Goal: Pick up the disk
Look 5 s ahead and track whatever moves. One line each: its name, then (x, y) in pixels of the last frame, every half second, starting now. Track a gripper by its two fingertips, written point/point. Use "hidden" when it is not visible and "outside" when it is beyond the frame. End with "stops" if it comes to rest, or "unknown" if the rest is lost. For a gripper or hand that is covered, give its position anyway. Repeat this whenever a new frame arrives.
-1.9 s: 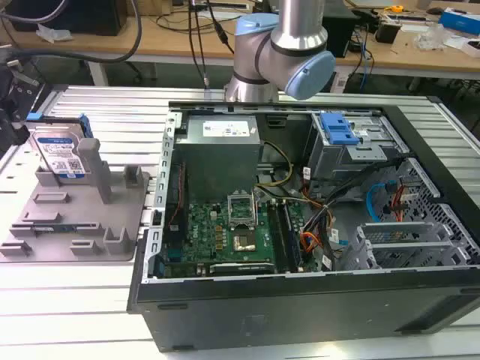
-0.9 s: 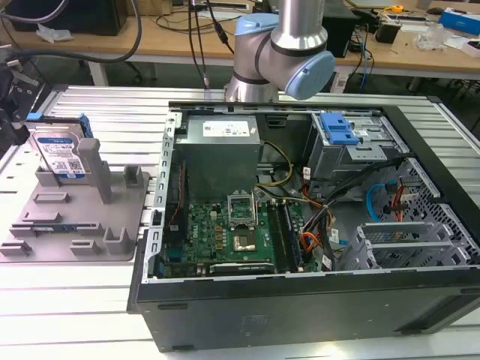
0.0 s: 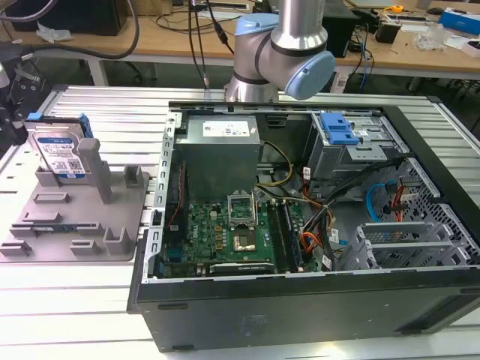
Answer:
black two-finger gripper: (25, 139)/(15, 143) (28, 138)/(12, 143) (32, 138)/(9, 143) (35, 137)/(7, 143) (38, 136)/(5, 144) (36, 136)/(5, 147) (35, 136)/(6, 150) (33, 136)/(7, 154) (32, 136)/(7, 157) (31, 137)/(10, 160) (32, 138)/(13, 160)

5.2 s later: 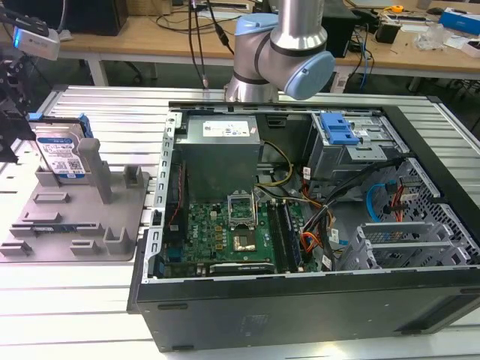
black two-finger gripper: (33, 139)/(14, 160) (36, 129)/(18, 149) (39, 120)/(22, 138) (42, 111)/(25, 128) (40, 106)/(23, 122) (31, 106)/(13, 120) (33, 108)/(16, 121) (35, 110)/(18, 123) (38, 112)/(21, 125) (40, 114)/(24, 128) (42, 115)/(26, 130)

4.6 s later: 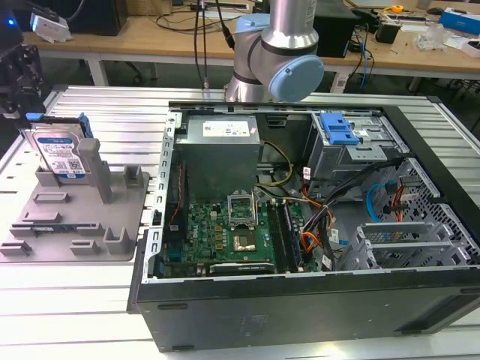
black two-finger gripper: (41, 114)/(25, 128) (42, 116)/(26, 130) (43, 117)/(28, 131) (44, 119)/(29, 133) (45, 120)/(30, 135) (46, 122)/(32, 136) (47, 124)/(33, 138) (46, 125)/(34, 139) (45, 127)/(35, 140) (42, 131)/(36, 140) (40, 130)/(35, 138)

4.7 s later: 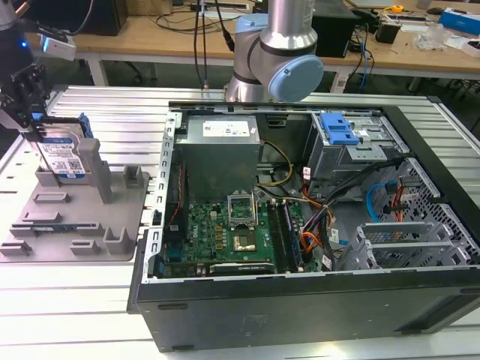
hard disk in blue caddy: (62, 149) (61, 147) (60, 144) (59, 141) (57, 138) (53, 129) (47, 115) (39, 98) (30, 76) (21, 57) (15, 45)
black two-finger gripper: (41, 132)/(36, 140) (40, 128)/(34, 137) (38, 125)/(33, 133) (37, 121)/(31, 130) (35, 118)/(30, 127) (30, 107)/(25, 116) (21, 91)/(16, 100) (13, 76)/(7, 85) outside outside outside

